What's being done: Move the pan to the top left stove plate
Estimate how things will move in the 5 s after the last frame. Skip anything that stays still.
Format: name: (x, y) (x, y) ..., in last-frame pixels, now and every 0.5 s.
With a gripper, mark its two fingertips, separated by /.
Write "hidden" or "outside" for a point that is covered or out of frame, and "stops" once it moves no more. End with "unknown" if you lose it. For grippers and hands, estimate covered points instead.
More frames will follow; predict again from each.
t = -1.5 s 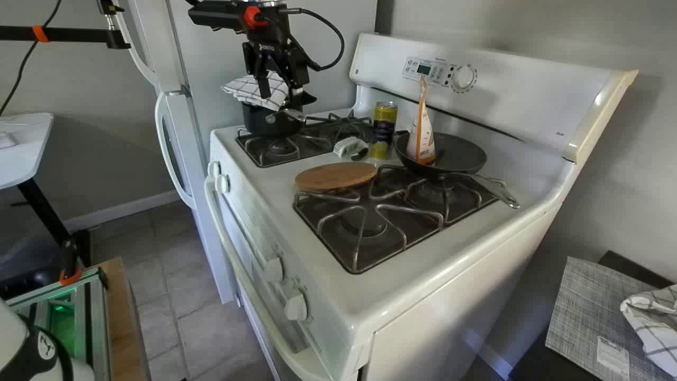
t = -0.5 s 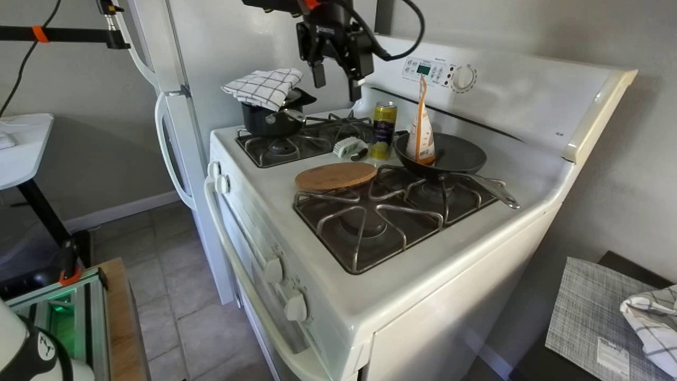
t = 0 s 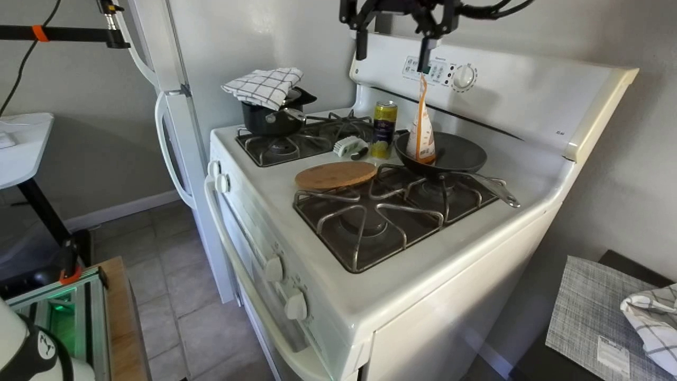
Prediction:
gripper: (422, 71)/(365, 63) (500, 57)/(437, 64) (515, 84)/(451, 85) (551, 123)/(489, 124) (517, 164)/(467, 162) (513, 189)/(467, 188) (508, 191)/(463, 192) (515, 187)/(469, 189) (507, 198)/(462, 200) (493, 204)/(466, 205) (474, 198)/(469, 198)

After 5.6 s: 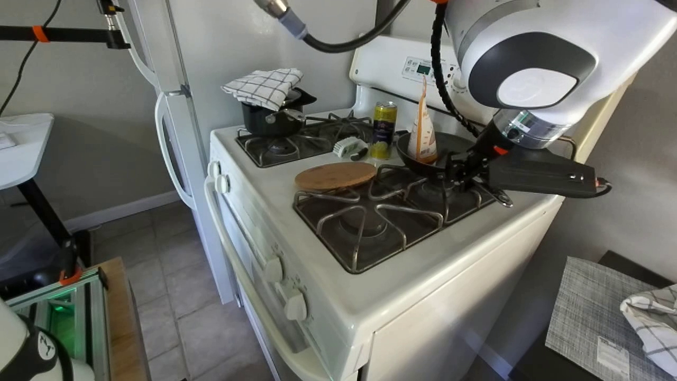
black frying pan: (446, 159) (442, 157) (437, 155) (433, 153) (439, 152) (435, 136) (427, 110) (419, 85) (411, 63) (401, 60) (379, 45)
white and orange pouch: (422, 130) (416, 129) (410, 129) (405, 128) (412, 124) (411, 105) (400, 78) (389, 52) (379, 29) (375, 24) (358, 10)
gripper: (462, 192)/(458, 192) (468, 189)/(463, 189) (451, 183)/(446, 183) (447, 184)/(443, 183) (451, 178)/(447, 177) (448, 166)/(444, 164) (465, 139)/(461, 136) (444, 85)/(440, 83) (441, 79)/(437, 77) (425, 75)/(421, 72) (399, 46)/(395, 44)

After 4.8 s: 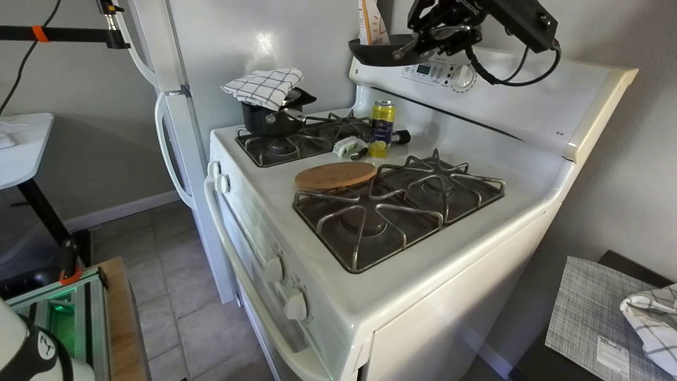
black frying pan: (392, 50) (360, 39) (361, 51) (365, 64) (355, 80) (350, 84) (350, 93) (347, 104) (344, 113) stops
white and orange pouch: (370, 14) (341, 4) (342, 14) (346, 26) (330, 47) (331, 54) (333, 65) (332, 78) (332, 88) (335, 92) (337, 93)
gripper: (415, 57)/(411, 55) (371, 41)/(368, 38) (355, 44)/(351, 41) (361, 57)/(358, 54) (346, 79)/(343, 77) (323, 85)/(320, 82) (319, 94)/(316, 91) (321, 106)/(319, 103) (321, 114)/(318, 111) (325, 123)/(322, 120) (330, 131)/(323, 123)

